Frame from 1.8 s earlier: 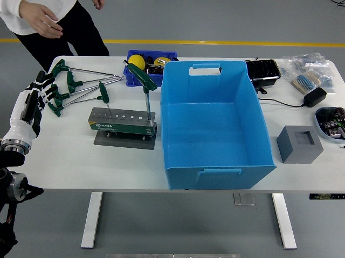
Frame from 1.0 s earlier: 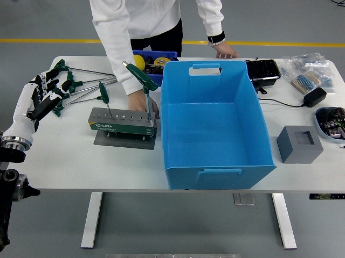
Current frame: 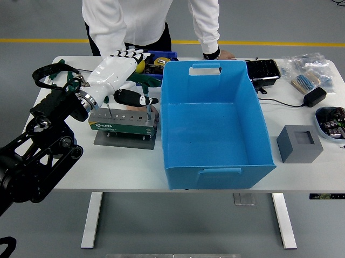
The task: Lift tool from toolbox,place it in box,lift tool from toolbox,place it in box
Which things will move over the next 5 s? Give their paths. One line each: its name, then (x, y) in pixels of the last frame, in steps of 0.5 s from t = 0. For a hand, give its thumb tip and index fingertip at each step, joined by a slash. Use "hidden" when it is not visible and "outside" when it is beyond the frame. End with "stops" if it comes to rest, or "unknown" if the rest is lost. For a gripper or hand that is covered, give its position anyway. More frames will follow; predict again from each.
left robot hand: (158, 101)/(150, 54) (164, 99)/(157, 62) (165, 103)/(157, 74) (160, 99)/(148, 73) (156, 94)/(140, 71) (154, 90)/(135, 70) (154, 87)/(132, 70) (156, 83)/(135, 66) (156, 84)/(133, 69) (163, 80)/(144, 66) (165, 94)/(148, 74)

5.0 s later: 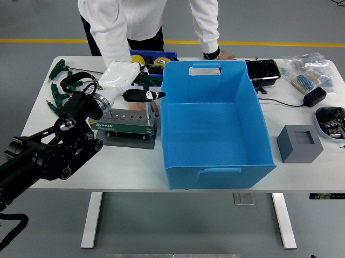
large green T-handle hex key: (143, 90) (144, 90) (144, 91) (145, 90) (149, 85) (153, 69) (166, 49) (197, 69) (221, 106) (205, 135) (185, 153)
small green T-handle hex key: (106, 100) (106, 100) (106, 100) (107, 100) (112, 102) (114, 101) (110, 99) (108, 99) stops
large light blue plastic box: (214, 126) (214, 126) (214, 126) (214, 126) (214, 126) (217, 126) (221, 126) (223, 126) (219, 125) (216, 125) (216, 125)
left robot hand: (165, 94)/(148, 74) (165, 93)/(145, 73) (162, 94)/(142, 73) (160, 93)/(141, 71) (163, 86)/(145, 63) (171, 67)/(149, 42) (185, 44)/(161, 18) (215, 64)/(194, 37) (236, 104)/(222, 77) (228, 118)/(221, 95) (226, 117)/(222, 94)
human hand on the left: (158, 115)/(150, 117) (158, 115)/(150, 117) (158, 116)/(150, 118) (159, 116)/(151, 118) (160, 116)/(152, 120) (158, 115)/(152, 119) (154, 112)/(149, 116) (142, 110)/(137, 114) (134, 110)/(130, 114) stops
human hand on the right: (218, 59)/(229, 61) (218, 59)/(229, 61) (218, 59)/(229, 61) (218, 59)/(229, 61) (218, 59)/(229, 61) (218, 59)/(229, 61) (218, 59)/(229, 61) (216, 60)/(227, 63) (212, 62)/(213, 68) (210, 62)/(204, 72) (211, 63)/(205, 71)

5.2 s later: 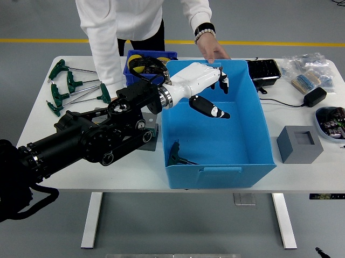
small green T-handle hex key: (107, 99) (108, 99) (108, 99) (108, 99) (108, 99) (108, 99) (108, 100) (106, 101) (107, 98) (112, 84) (124, 62)
left robot hand: (230, 117)/(226, 91) (178, 54)/(164, 40) (85, 54)/(81, 59) (75, 87)/(82, 100) (83, 100)/(98, 114) (88, 96)/(107, 110) (84, 90)/(104, 105) (89, 87)/(110, 102) (87, 79)/(114, 94) (89, 61)/(126, 75) (97, 33)/(141, 49)
human hand on the left: (134, 110)/(129, 114) (135, 110)/(130, 114) (135, 110)/(130, 114) (135, 110)/(130, 114) (135, 110)/(130, 114) (135, 110)/(130, 114) (135, 110)/(129, 114) (134, 107)/(123, 111) (102, 48)/(91, 52) (86, 9)/(77, 11) (92, 10)/(86, 12)
human hand on the right: (211, 63)/(205, 70) (210, 58)/(219, 59) (211, 59)/(222, 60) (211, 59)/(223, 61) (211, 59)/(223, 61) (211, 59)/(223, 61) (211, 59)/(223, 61) (211, 59)/(223, 61) (209, 52)/(214, 52) (204, 40)/(200, 38) (199, 39)/(197, 41)

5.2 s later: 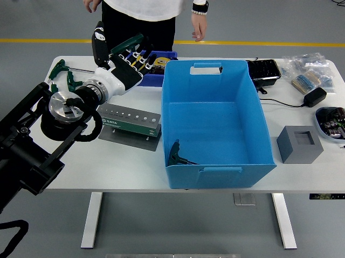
small green T-handle hex key: (128, 53) (202, 82) (206, 111) (213, 138) (218, 152) stops
left robot hand: (101, 22)/(147, 39) (192, 44)/(225, 81) (213, 81)/(216, 108) (230, 99)/(216, 105) (230, 78)/(216, 61) (175, 86)/(164, 55) (122, 108)/(102, 66) (89, 100)/(74, 64) (67, 94)/(70, 70) (61, 91)/(70, 74) (77, 94)/(54, 67)
human hand on the left: (94, 11)/(90, 12) (78, 6)/(75, 8) outside outside outside outside outside outside outside outside outside
human hand on the right: (197, 39)/(196, 41) (172, 30)/(172, 34) (110, 19)/(117, 22) outside outside outside outside outside outside outside outside

